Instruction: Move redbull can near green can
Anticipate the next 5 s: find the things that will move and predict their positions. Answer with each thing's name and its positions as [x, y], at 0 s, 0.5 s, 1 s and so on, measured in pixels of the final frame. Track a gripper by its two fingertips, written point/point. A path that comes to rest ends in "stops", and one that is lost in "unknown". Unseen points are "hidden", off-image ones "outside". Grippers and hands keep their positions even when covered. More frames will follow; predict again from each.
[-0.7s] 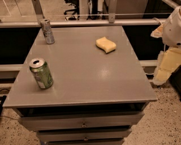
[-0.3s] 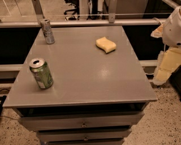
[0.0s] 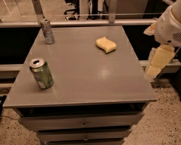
silver Red Bull can: [48, 31] [48, 31] [48, 31] [48, 31] [48, 31] [48, 31] [48, 31] [48, 31] [48, 31] [49, 31] [52, 29]
robot gripper with yellow fingers: [148, 78]/[145, 33] [124, 62]/[125, 21] [112, 55]/[117, 16] [100, 50]/[107, 15] [74, 39]/[84, 15] [62, 38]/[71, 18] [50, 37]/[58, 21] [42, 36]/[48, 23] [42, 34]/[47, 25] [43, 32]/[47, 26] [47, 30]/[51, 24]

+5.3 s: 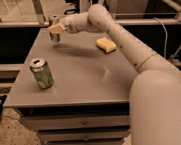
silver Red Bull can: [55, 29] [60, 27] [59, 30] [59, 41] [59, 53] [58, 59] [56, 66] [54, 68] stops
robot gripper with yellow fingers: [49, 29]/[53, 23] [54, 27]/[58, 21] [53, 31]/[57, 24] [53, 43]/[57, 34] [54, 57]/[57, 46] [53, 64]/[55, 52] [53, 71]/[54, 57] [50, 73]/[52, 59] [50, 74]/[51, 59] [60, 78]/[54, 47] [73, 73]/[69, 36]

